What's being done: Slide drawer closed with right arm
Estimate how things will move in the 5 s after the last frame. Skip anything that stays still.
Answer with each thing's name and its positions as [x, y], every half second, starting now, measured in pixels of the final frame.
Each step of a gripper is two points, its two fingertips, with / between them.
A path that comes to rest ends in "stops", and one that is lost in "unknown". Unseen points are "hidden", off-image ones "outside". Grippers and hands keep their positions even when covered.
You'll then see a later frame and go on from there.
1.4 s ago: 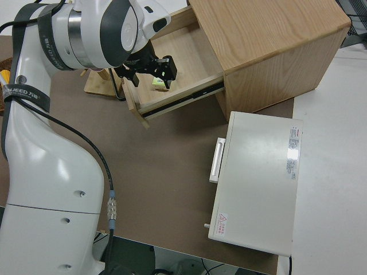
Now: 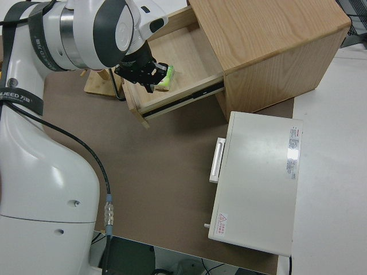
wooden drawer with black handle: [167, 65] [167, 65] [167, 65] [167, 65] [167, 65] [167, 65] [167, 65] [174, 62] [182, 59] [190, 56] [199, 52]
small green carton: [163, 77] [163, 77] [163, 77] [163, 77] [163, 77] [163, 77] [163, 77] [170, 75] [177, 72] [185, 68] [194, 65]
black robot gripper: [149, 92]/[151, 92] [127, 90]/[130, 90] [105, 89]/[108, 88] [85, 88]/[87, 86] [79, 96]/[83, 94] [89, 100]/[92, 97] [100, 102]/[103, 100] [111, 100]/[115, 97] [122, 96]/[126, 94] [133, 92]/[137, 90] [143, 88]/[146, 85]

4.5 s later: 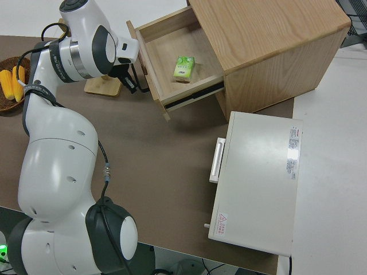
wooden drawer with black handle: [189, 56] [199, 52] [210, 48] [222, 43] [230, 40] [238, 37] [246, 34] stops
small green carton: [184, 69] [194, 65] [204, 61] [215, 56] hidden hidden hidden hidden hidden hidden hidden
black robot gripper: [132, 93]/[136, 91] [142, 88]/[145, 86] [155, 85]/[158, 83] [169, 82]/[172, 80] [179, 81]/[183, 79] [188, 80]/[191, 78] [197, 80]/[200, 77] [198, 80]/[201, 77] [184, 80]/[187, 78] [163, 81]/[166, 79] [151, 84]/[154, 82]

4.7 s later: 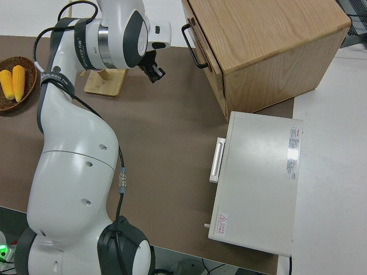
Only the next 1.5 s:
black robot gripper: [153, 82]/[157, 80] [149, 85]/[152, 84] [144, 89]/[148, 89] [142, 91]/[145, 92]

